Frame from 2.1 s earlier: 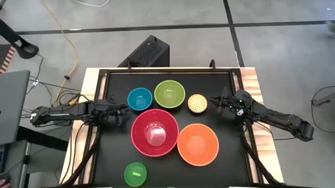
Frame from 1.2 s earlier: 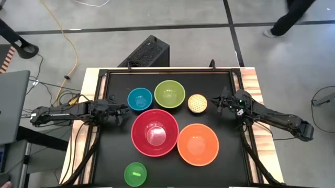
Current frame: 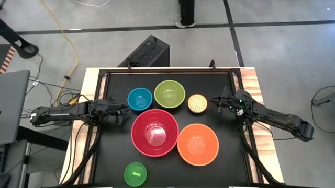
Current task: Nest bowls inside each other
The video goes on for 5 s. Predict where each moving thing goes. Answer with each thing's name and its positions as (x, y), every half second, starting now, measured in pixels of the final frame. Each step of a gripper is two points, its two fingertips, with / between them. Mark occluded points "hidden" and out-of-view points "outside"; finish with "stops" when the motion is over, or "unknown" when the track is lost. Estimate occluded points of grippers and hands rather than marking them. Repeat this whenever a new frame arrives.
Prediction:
right gripper: (209, 99)/(209, 98) (209, 99)/(209, 98) (209, 99)/(209, 97) (211, 98)/(212, 95) (214, 103)/(215, 97) (209, 114)/(211, 107) (204, 124)/(207, 117) (202, 129)/(205, 122) (202, 129)/(205, 123) (202, 129)/(204, 124) (201, 129)/(203, 125)

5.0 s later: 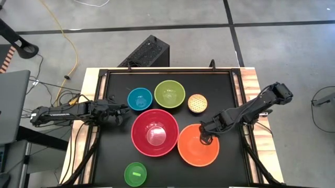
orange bowl: (198, 145) (193, 149) (173, 142) (154, 134) (156, 133) stops
right gripper: (201, 128)/(203, 125) (202, 130)/(205, 127) (183, 123)/(185, 120) (163, 116)/(165, 113) (162, 115)/(164, 112) (167, 106)/(170, 101) (172, 95)/(176, 90) (176, 88)/(180, 84) stops

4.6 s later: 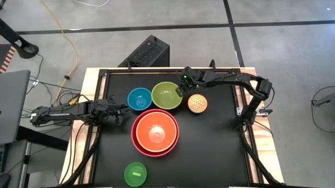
lime green bowl: (167, 96) (167, 94) (168, 93) (165, 100) (156, 122) (153, 134) (154, 136) stops
right gripper: (178, 89)/(181, 87) (177, 88)/(180, 85) (176, 86)/(179, 83) (172, 92)/(174, 89) (162, 109)/(164, 107) (157, 120)/(159, 117) (157, 122)/(159, 119) (158, 122)/(160, 119) (158, 123)/(160, 119) (156, 121)/(159, 114) (149, 107)/(153, 101)

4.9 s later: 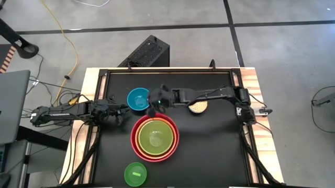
blue bowl: (139, 99) (139, 99) (140, 98) (144, 93) (148, 88) (151, 108) (153, 137) stops
right gripper: (150, 109)/(153, 102) (148, 101)/(151, 96) (147, 93)/(150, 90) (150, 88)/(153, 85) (154, 83)/(156, 80) (156, 100)/(159, 97) (158, 125)/(161, 122) (159, 126)/(161, 124) (159, 127)/(161, 125) (159, 128)/(162, 123) (179, 104)/(183, 99)

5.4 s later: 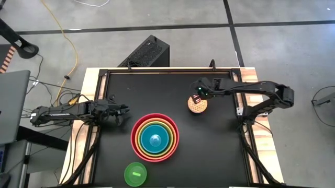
small yellow patterned bowl: (197, 103) (197, 103) (197, 103) (186, 97) (169, 107) (155, 130) (151, 141) (154, 142) stops
right gripper: (194, 97)/(198, 92) (195, 99)/(199, 93) (197, 97)/(199, 95) (190, 92)/(193, 90) (173, 101)/(176, 98) (157, 121)/(159, 118) (153, 132)/(155, 129) (155, 133)/(157, 130) stops

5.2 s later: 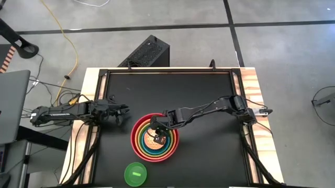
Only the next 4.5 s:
right gripper: (155, 131)/(158, 127) (155, 130)/(158, 125) (155, 130)/(158, 126) (155, 129)/(158, 125) (153, 140)/(157, 136) (153, 156)/(157, 152) (155, 172)/(159, 168) (154, 181)/(158, 177) (148, 177)/(152, 174) (142, 174)/(145, 170)

